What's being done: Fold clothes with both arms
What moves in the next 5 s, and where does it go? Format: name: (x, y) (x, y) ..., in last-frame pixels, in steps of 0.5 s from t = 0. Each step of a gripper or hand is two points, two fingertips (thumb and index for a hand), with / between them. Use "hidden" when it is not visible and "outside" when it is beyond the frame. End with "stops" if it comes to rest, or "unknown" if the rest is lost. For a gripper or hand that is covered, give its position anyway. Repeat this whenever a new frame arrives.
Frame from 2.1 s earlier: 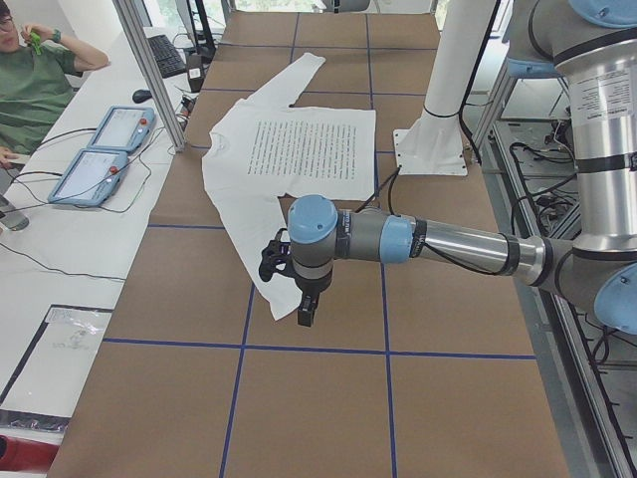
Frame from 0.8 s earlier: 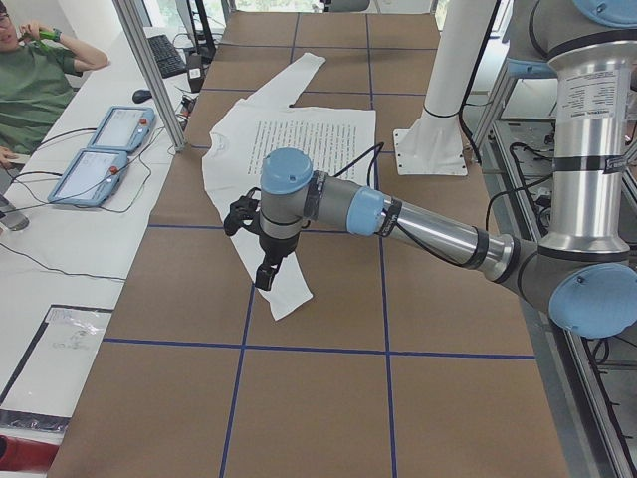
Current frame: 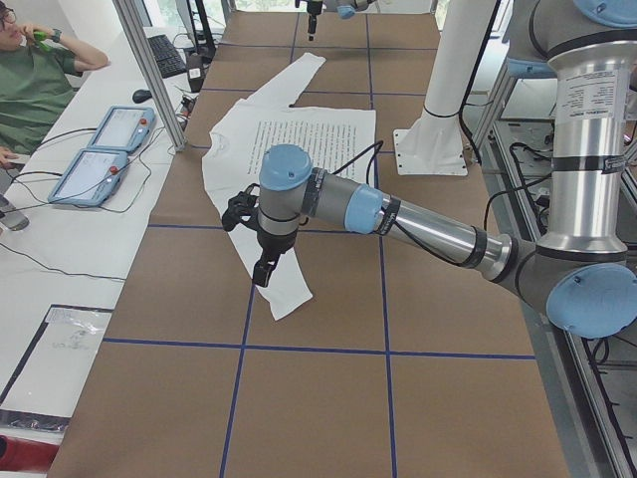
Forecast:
green handheld controller: (39, 36) (36, 34) (34, 32) (31, 29) (29, 20) (26, 11) (21, 4) (28, 3) stops
hand on the right: (31, 35)/(28, 41) (30, 34)/(26, 40) (29, 34)/(25, 39) (28, 30)/(25, 37) (29, 27)/(23, 22) (30, 23)/(21, 8) (25, 14)/(15, 7) (31, 12)/(22, 7) stops
robot's right gripper: (311, 38)/(310, 31) (308, 53)/(307, 45) (308, 56)/(307, 50) (309, 57)/(308, 50) (309, 56)/(308, 52) (308, 54)/(308, 54) (301, 40)/(301, 40) (288, 20)/(289, 20) (275, 43)/(276, 43) (256, 84)/(256, 84) (258, 121)/(258, 120)

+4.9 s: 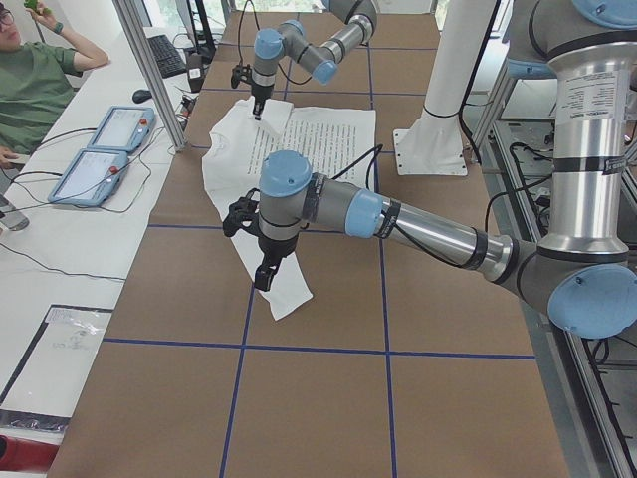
robot's left gripper: (265, 287)/(281, 257) (265, 288)/(282, 257) (265, 287)/(282, 257) (265, 287)/(281, 256) (248, 282)/(265, 252) (234, 277)/(253, 249) (255, 272)/(270, 246) (278, 293)/(287, 267) (295, 305)/(303, 280) (303, 306)/(312, 282) (307, 306)/(312, 291)
robot's right gripper: (257, 117)/(257, 116) (260, 135)/(260, 134) (255, 140)/(255, 140) (251, 144)/(255, 137) (247, 139)/(255, 125) (244, 105)/(249, 89) (256, 71)/(256, 58) (279, 57)/(277, 45) (283, 55)/(281, 43) stops

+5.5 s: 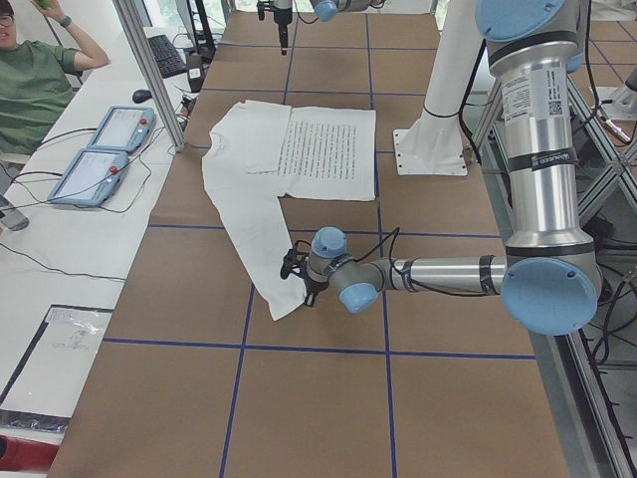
white long-sleeve shirt with printed text: (277, 176) (277, 173) (278, 168) (280, 161) (282, 158) (285, 155) (287, 153) stops
green handheld controller: (44, 3) (42, 4) (39, 5) (33, 6) (33, 8) (34, 10) stops
hand on the right: (41, 9)/(32, 2) (39, 10)/(31, 3) (37, 11)/(28, 5) (34, 13)/(24, 7) (33, 15)/(23, 10) (32, 17)/(22, 12) stops
robot's left gripper: (309, 297)/(309, 296) (306, 279)/(307, 278) (290, 243)/(290, 242) (264, 186)/(265, 186) (254, 136)/(254, 135) (259, 108)/(259, 107) (275, 103)/(275, 103) (289, 105)/(289, 104) (293, 110)/(295, 95) (281, 127)/(287, 108) (262, 156)/(274, 138)
robot's right gripper: (284, 55)/(282, 43) (284, 55)/(282, 43) (293, 46)/(291, 36) (298, 32)/(295, 21) (299, 28)/(295, 18) (299, 28)/(295, 18) (299, 28)/(296, 18) (299, 28)/(296, 18) (296, 31)/(293, 21) (287, 49)/(284, 39) (275, 80)/(274, 67)

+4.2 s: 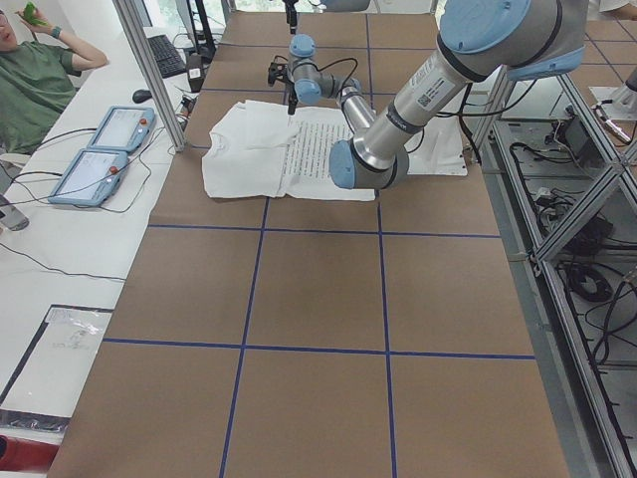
robot's left gripper: (288, 116)/(292, 98) (273, 141)/(282, 122) (253, 170)/(268, 153) (249, 181)/(266, 164) (249, 181)/(266, 163) (250, 180)/(266, 162) (250, 178)/(266, 161) stops
robot's right gripper: (291, 37)/(288, 26) (282, 64)/(280, 52) (270, 95)/(268, 80) (270, 125)/(267, 107) (276, 141)/(271, 123) (281, 146)/(276, 129) (279, 142)/(277, 136) (272, 134)/(272, 133) (255, 115)/(255, 115) (252, 114)/(249, 105) (255, 119)/(248, 102)

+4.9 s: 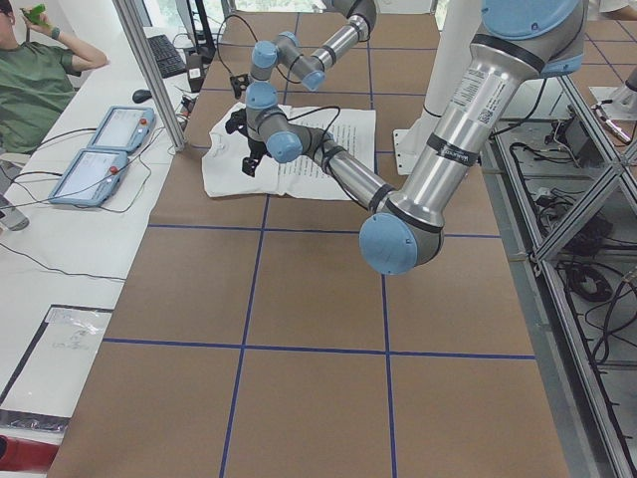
robot's left gripper: (252, 175)/(268, 158) (253, 175)/(268, 157) (263, 176)/(276, 156) (284, 179)/(294, 156) (315, 182)/(320, 160) (338, 188)/(341, 167) (352, 194)/(353, 174) (360, 198)/(359, 177) (366, 202)/(365, 184) (367, 201)/(366, 189) (369, 202)/(368, 192)
robot's right gripper: (255, 120)/(248, 102) (261, 112)/(257, 98) (287, 98)/(285, 87) (322, 92)/(322, 82) (341, 93)/(342, 83) (349, 95)/(350, 85) (355, 99)/(355, 88) stops

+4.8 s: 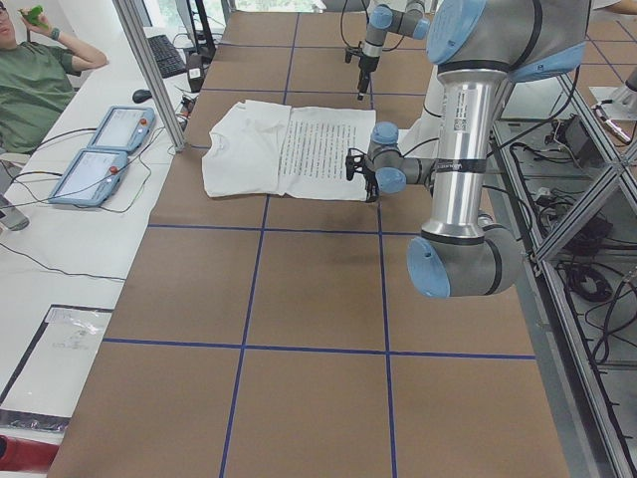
white long-sleeve shirt with printed text: (289, 151) (289, 151) (289, 151) (289, 150) (289, 150) (289, 150) (289, 150) (289, 150) (289, 150) (296, 147) (305, 142)
robot's left gripper: (368, 202)/(367, 190) (369, 201)/(369, 194) (370, 195)/(370, 195) (371, 188)/(371, 188) (371, 186)/(371, 185) (371, 184)/(371, 184) (371, 184)/(371, 184) (371, 184)/(371, 184) (371, 184)/(371, 183) (372, 178)/(372, 178) (392, 146)/(392, 145)
robot's right gripper: (359, 100)/(359, 90) (360, 101)/(359, 90) (363, 101)/(363, 92) (368, 103)/(368, 94) (369, 110)/(370, 104) (369, 111)/(371, 105) (369, 112)/(371, 106) (369, 114)/(372, 109) (369, 115)/(371, 111) (370, 108)/(370, 107) (383, 74)/(383, 74)

